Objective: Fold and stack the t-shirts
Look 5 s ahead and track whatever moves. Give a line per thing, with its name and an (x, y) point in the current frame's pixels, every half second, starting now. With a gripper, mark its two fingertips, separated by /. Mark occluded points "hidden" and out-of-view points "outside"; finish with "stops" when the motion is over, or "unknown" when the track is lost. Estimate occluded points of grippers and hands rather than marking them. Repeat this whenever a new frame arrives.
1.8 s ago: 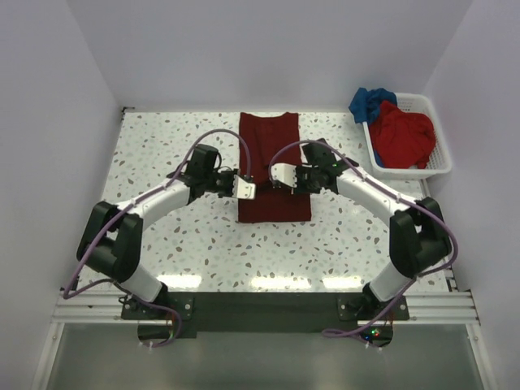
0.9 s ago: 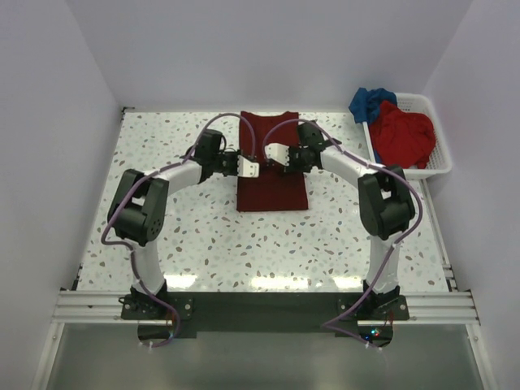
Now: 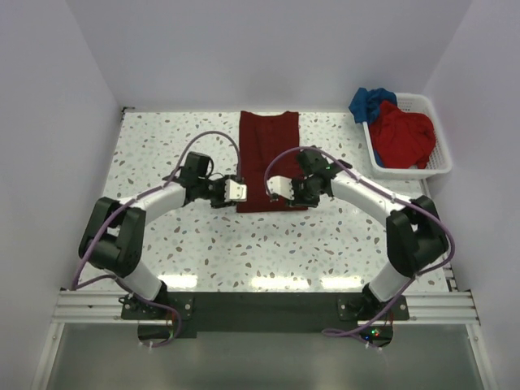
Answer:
dark red t-shirt: (271, 163) (271, 163) (271, 159) (263, 174) (253, 195) (252, 198) (251, 200) (254, 198) (260, 205) (266, 217) (265, 210)
robot's left gripper: (239, 191)/(238, 203) (243, 207)/(241, 217) (242, 206)/(242, 206) (239, 190)/(239, 190) (224, 237)/(224, 237) (220, 249)/(220, 249) (220, 251)/(220, 251) (224, 240)/(224, 240) (225, 243)/(225, 243) (232, 222)/(232, 222) (234, 178)/(234, 178)
robot's right gripper: (301, 205)/(301, 199) (302, 212)/(302, 208) (302, 205)/(302, 205) (306, 189)/(306, 188) (312, 227)/(312, 218) (288, 256)/(287, 250) (282, 256)/(281, 250) (287, 245)/(287, 245) (298, 249)/(298, 249) (308, 233)/(308, 232) (300, 194)/(300, 193)

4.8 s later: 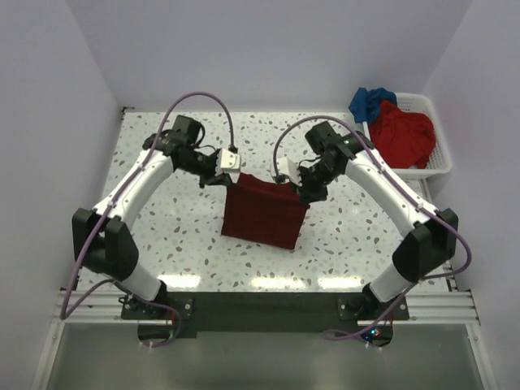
dark red t-shirt: (265, 211) (264, 208) (263, 221) (261, 245) (261, 245) (261, 245) (261, 244) (262, 240) stops
robot's left gripper: (232, 185)/(232, 185) (240, 178)/(240, 178) (236, 208)/(236, 208) (239, 207)/(238, 218) (271, 212)/(268, 223) (268, 223)/(268, 224) (269, 213)/(269, 213) (269, 201)/(269, 201) (267, 195)/(264, 205) (248, 195)/(248, 207) (241, 186)/(243, 198)
robot's right gripper: (302, 204)/(302, 203) (300, 192)/(300, 192) (297, 208)/(297, 208) (288, 204)/(291, 197) (266, 204)/(269, 203) (259, 218)/(261, 219) (260, 223)/(261, 223) (261, 225)/(262, 226) (260, 222)/(265, 223) (270, 196)/(279, 189) (294, 210)/(303, 201)

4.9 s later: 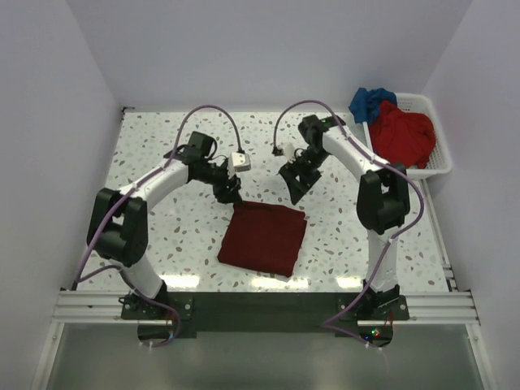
dark red t-shirt: (263, 239) (263, 239) (263, 239) (265, 236) (268, 232) (268, 214) (267, 211) (270, 211) (274, 211) (266, 205) (243, 185)
robot's left gripper: (241, 189)/(243, 202) (242, 192)/(243, 204) (242, 196)/(243, 206) (243, 201)/(243, 202) (243, 196)/(244, 196) (241, 180)/(243, 182) (242, 176)/(250, 190) (250, 228)/(255, 228) (236, 219)/(243, 220) (263, 197)/(280, 218) (236, 188)/(254, 204)
robot's right gripper: (292, 204)/(301, 195) (298, 216)/(302, 211) (299, 219)/(305, 211) (304, 218)/(304, 218) (311, 215)/(311, 214) (305, 190)/(306, 189) (284, 191)/(297, 184) (276, 235)/(286, 242) (288, 227)/(300, 233) (303, 196)/(322, 189) (309, 198)/(329, 191)

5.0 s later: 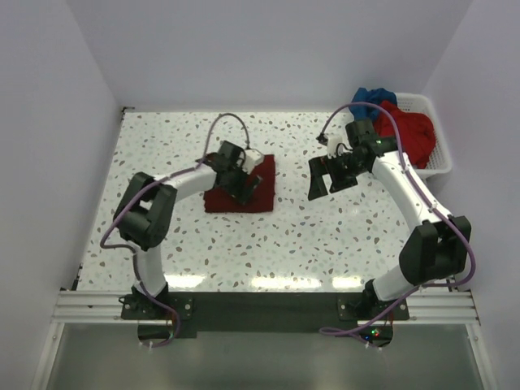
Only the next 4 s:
dark red t-shirt: (241, 184) (158, 158) (154, 157) (153, 158) (154, 156) (159, 143) (159, 136) stops
robot's left gripper: (228, 184)/(247, 199) (143, 159)/(161, 172) (139, 154)/(156, 170) (142, 180)/(163, 190) (144, 186)/(166, 192) (147, 169)/(169, 173) (153, 159)/(176, 159) (162, 151)/(185, 155) (170, 176)/(194, 186)
robot's right gripper: (309, 198)/(329, 191) (308, 200)/(328, 194) (308, 200)/(328, 194) (308, 198)/(328, 192) (307, 198)/(327, 191) (306, 199)/(326, 194) (306, 199)/(326, 194) (306, 187)/(326, 181) (313, 205)/(334, 197)

